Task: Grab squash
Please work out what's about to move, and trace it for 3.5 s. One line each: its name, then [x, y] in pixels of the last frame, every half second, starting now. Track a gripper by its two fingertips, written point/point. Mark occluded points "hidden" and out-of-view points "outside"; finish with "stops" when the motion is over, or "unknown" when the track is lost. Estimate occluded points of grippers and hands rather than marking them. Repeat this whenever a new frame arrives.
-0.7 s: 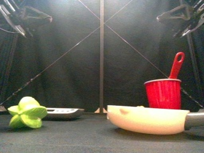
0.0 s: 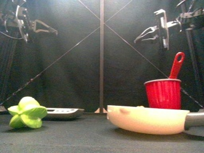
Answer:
robot's left gripper: [54, 30]/[54, 30] [53, 37]/[53, 37] [53, 37]/[53, 37] [53, 38]/[53, 38] stops
robot's right gripper: [137, 40]/[138, 40] [132, 61]/[132, 61] [145, 86]/[145, 86] [138, 93]/[148, 98] [136, 102]/[148, 107] [134, 108]/[146, 112] [135, 108]/[146, 112] [133, 103]/[143, 107]

